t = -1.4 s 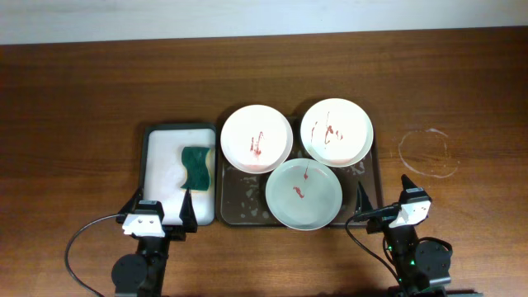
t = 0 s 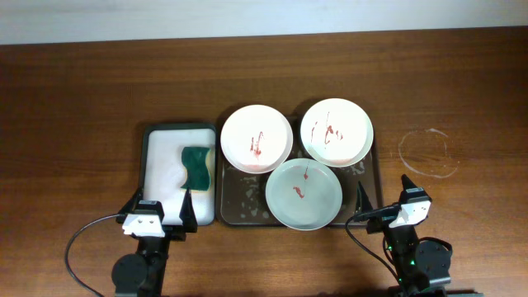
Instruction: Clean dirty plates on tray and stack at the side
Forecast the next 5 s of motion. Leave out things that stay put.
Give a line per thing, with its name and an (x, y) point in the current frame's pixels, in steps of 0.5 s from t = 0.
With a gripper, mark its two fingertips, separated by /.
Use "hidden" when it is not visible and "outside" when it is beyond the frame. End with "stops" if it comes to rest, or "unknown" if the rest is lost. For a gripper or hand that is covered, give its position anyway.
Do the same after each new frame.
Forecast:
green and yellow sponge: (196, 168) (196, 168) (196, 168) (196, 168) (196, 168) (197, 170) (209, 171) (237, 168) (266, 165) (281, 172) (286, 187)
pale green plate: (304, 194) (304, 194) (304, 194) (304, 194) (304, 194) (304, 194) (302, 195) (298, 198) (294, 202) (291, 200) (290, 196)
robot's left gripper: (143, 187)/(187, 189) (143, 187)/(187, 189) (145, 191)/(188, 191) (145, 183)/(188, 179) (166, 152)/(201, 149) (189, 166)/(208, 165) (197, 170)/(197, 170) (196, 171)/(196, 171) (233, 162)/(233, 162) (297, 190)/(297, 190) (285, 181)/(285, 181)
robot's right gripper: (359, 183)/(401, 176) (359, 183)/(401, 176) (360, 186)/(401, 180) (357, 176)/(399, 174) (344, 174)/(382, 172) (344, 174)/(382, 172) (339, 187)/(361, 187) (338, 200)/(343, 201) (327, 202)/(327, 202) stops

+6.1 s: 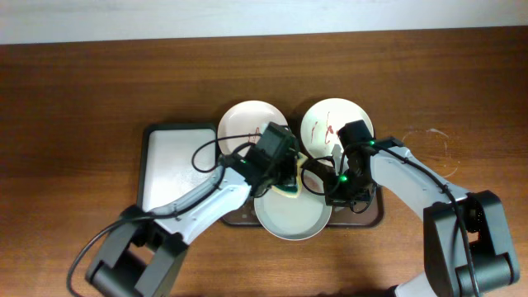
green and yellow sponge: (289, 176) (271, 180) (233, 178) (194, 176) (186, 177) (237, 181) (275, 188) (268, 187) (248, 183) (235, 181) (231, 182)
pale green plate: (293, 204) (293, 204) (296, 200) (305, 179) (301, 171) (289, 195) (286, 202) (286, 203) (286, 205) (285, 207) (281, 212)
robot's left gripper: (288, 167)/(288, 167) (287, 171)/(287, 171) (235, 171)/(235, 171) (181, 169)/(181, 169) (183, 170)/(183, 170) (235, 171)/(235, 171) (282, 183)/(282, 183) (288, 185)/(288, 185) (263, 185)/(263, 185) (235, 173)/(235, 173) (231, 175)/(231, 175)
robot's right gripper: (328, 204)/(328, 204) (328, 203)/(328, 203) (328, 204)/(328, 204) (352, 165)/(352, 165) (329, 160)/(329, 160) (324, 193)/(324, 193) (323, 197)/(323, 197) (325, 198)/(325, 198) (322, 199)/(322, 199) (317, 206)/(330, 205) (312, 209)/(312, 209)

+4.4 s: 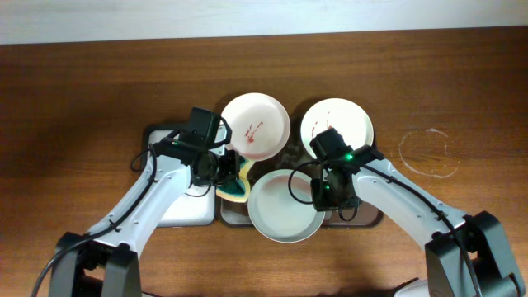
green and yellow sponge: (235, 181) (232, 182) (225, 182) (213, 179) (213, 179) (213, 180) (213, 180) (209, 180) (197, 177) stops
pale green plate: (286, 205) (277, 215) (305, 194) (292, 209) (297, 205) (303, 200) (304, 202) (312, 186) (323, 145) (335, 117) (398, 130)
robot's left gripper: (235, 173)/(235, 173) (232, 175)/(232, 175) (225, 175)/(225, 175) (212, 172)/(212, 172) (211, 173)/(211, 173) (211, 173)/(211, 173) (211, 173)/(211, 173) (207, 173)/(207, 173) (195, 169)/(195, 169) stops
robot's right gripper: (319, 204)/(333, 203) (313, 212)/(314, 212) (341, 187)/(341, 187) (329, 201)/(329, 201) (332, 201)/(332, 201) (348, 192)/(349, 192) (354, 187)/(354, 187) (356, 177)/(356, 177) (356, 137)/(357, 137) (348, 129)/(349, 128) (450, 146)/(450, 146)

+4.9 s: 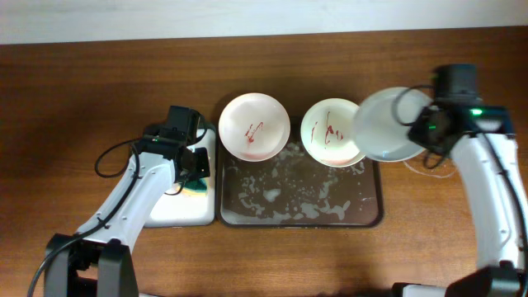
green and yellow sponge: (194, 177) (194, 177) (194, 177) (194, 177) (196, 176) (223, 175) (272, 175) (261, 172) (247, 161) (263, 178) (264, 180)
pale green plate: (393, 125) (420, 149) stops
pale pink plate: (254, 126) (254, 126) (254, 126) (254, 126) (260, 143) (271, 171) (272, 174) stops
robot's left gripper: (193, 169)/(193, 169) (193, 169)/(193, 169) (193, 169)/(193, 169) (193, 169)/(193, 169) (193, 169)/(193, 169) (228, 163)/(228, 163) (277, 165)/(277, 165) (262, 172)/(262, 172) (239, 149)/(239, 149) (267, 177)/(267, 177) (256, 173)/(256, 173)
robot's right gripper: (430, 139)/(430, 139) (453, 158)/(458, 163) (320, 122)/(339, 120) (279, 113)/(298, 107) (288, 130)/(288, 130) (305, 170)/(305, 170) stops

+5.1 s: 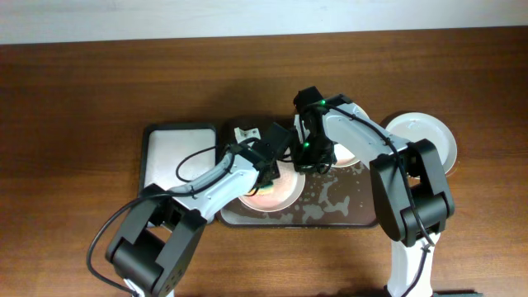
green and yellow sponge: (262, 179) (266, 198) (265, 202) (225, 175) (201, 177) (192, 180) stops
pale pink plate: (269, 177) (271, 182) (273, 182) (271, 177) (288, 159) (287, 140) (310, 130) (352, 132) (390, 139) (420, 144) (420, 144)
cream white plate: (337, 133) (337, 134) (337, 135) (337, 135) (337, 135) (337, 135) (337, 135) (337, 135) (337, 135) (335, 138) (330, 149)
robot's left gripper: (256, 170)/(256, 170) (264, 193)/(264, 193) (265, 197)/(265, 197) (223, 163)/(223, 163) (193, 165)/(193, 165) (189, 174)/(189, 174) (186, 175)/(191, 173) (177, 179)/(201, 172) stops
robot's right gripper: (302, 173)/(302, 173) (304, 176)/(304, 176) (303, 176)/(303, 176) (304, 177)/(307, 177) (322, 151)/(322, 151) (313, 135)/(313, 135) (327, 127)/(327, 127) (431, 135)/(431, 135) (442, 139)/(455, 150) (369, 148)/(383, 152) (366, 155)/(366, 155)

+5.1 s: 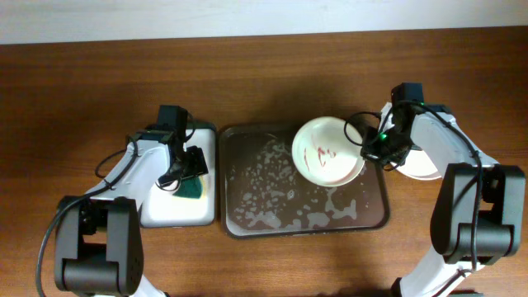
green and yellow sponge: (190, 181) (190, 181) (190, 181) (191, 177) (192, 166) (192, 163) (191, 166) (191, 168) (190, 172) (189, 169) (186, 153)
cream white plate: (328, 152) (318, 163) (318, 163) (310, 162) (310, 164) (310, 164) (310, 165) (310, 165) (310, 170) (295, 177) (293, 177)
robot's left gripper: (177, 177)/(202, 169) (177, 177)/(202, 169) (177, 177)/(202, 169) (180, 171)/(200, 165) (178, 160)/(201, 153) (190, 148)/(190, 148) (180, 175)/(202, 169) (183, 178)/(199, 174) (185, 172)/(196, 169) (189, 168)/(189, 168) (185, 152)/(185, 152)
robot's right gripper: (363, 159)/(364, 159) (347, 159)/(357, 161) (347, 154)/(356, 155) (343, 167)/(343, 168) (343, 170)/(344, 170) (344, 170)/(344, 170) (343, 171)/(344, 171) (343, 171)/(344, 171) (344, 177)/(344, 177) (329, 180)/(329, 180) (327, 179)/(327, 179)

